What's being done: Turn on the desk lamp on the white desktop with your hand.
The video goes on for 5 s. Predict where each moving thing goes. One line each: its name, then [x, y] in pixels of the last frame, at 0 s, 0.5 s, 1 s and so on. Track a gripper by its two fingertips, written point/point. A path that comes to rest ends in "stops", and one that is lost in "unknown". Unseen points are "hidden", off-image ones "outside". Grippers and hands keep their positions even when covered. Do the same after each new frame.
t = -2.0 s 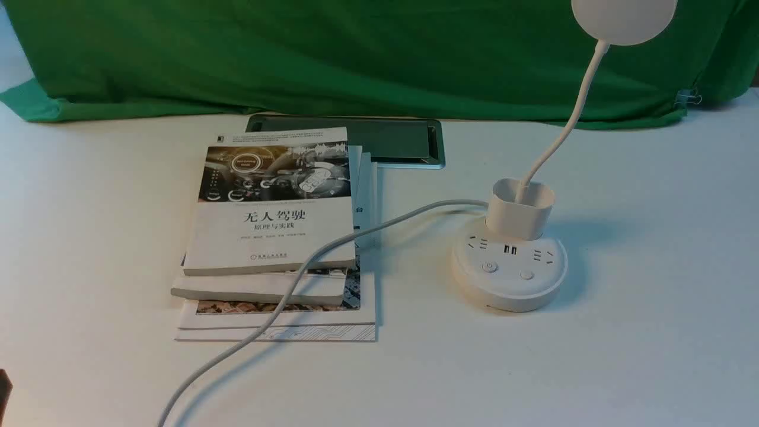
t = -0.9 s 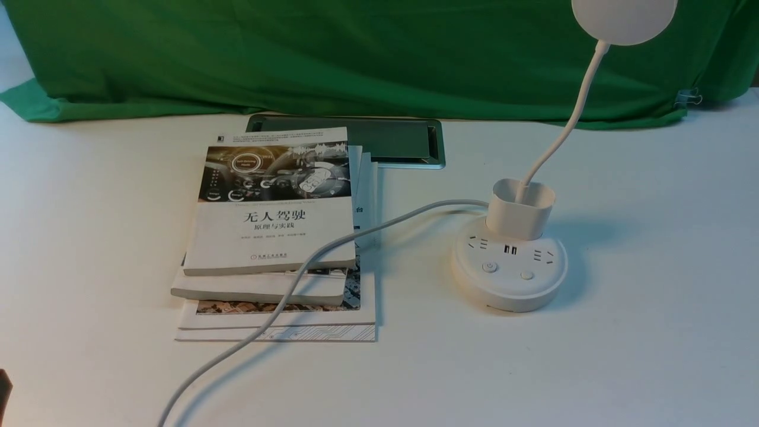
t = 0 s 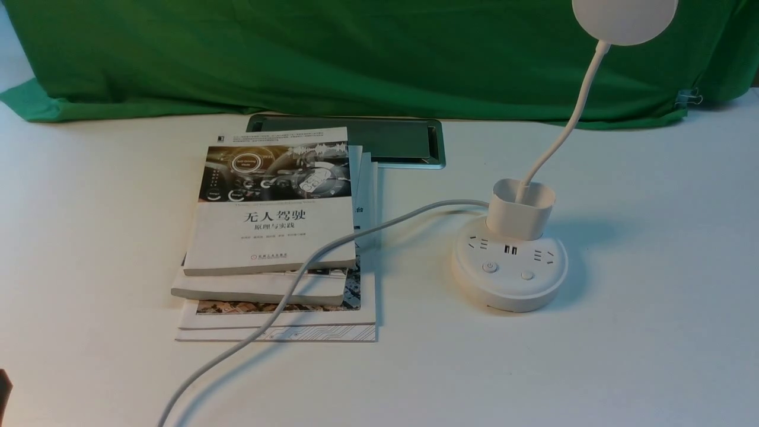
robot's right gripper: outside outside [750, 222]/[753, 220] [578, 268]/[580, 266] [539, 260]/[541, 258] [531, 272]/[533, 271] [534, 267]/[536, 265] [529, 258]/[531, 257] [524, 263]/[526, 262] [532, 262]/[533, 260] [540, 267]/[542, 265]

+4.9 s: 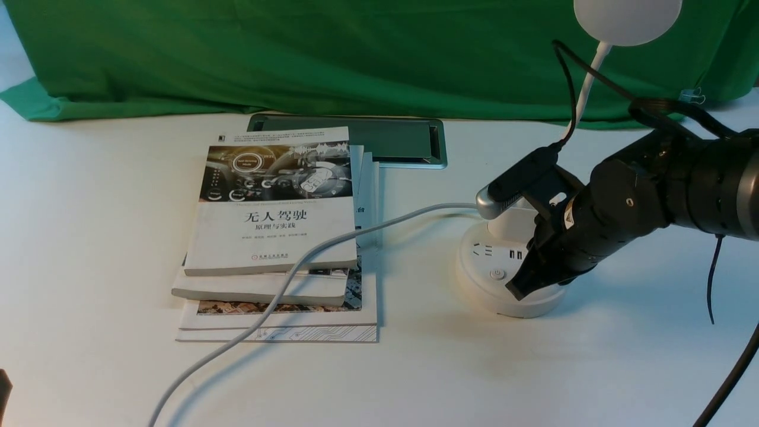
robot's right gripper: [540, 264]/[542, 262] [539, 267]/[541, 266] [535, 272]/[537, 271] [551, 212]/[554, 210] [684, 180]/[689, 177] outside outside outside outside stops

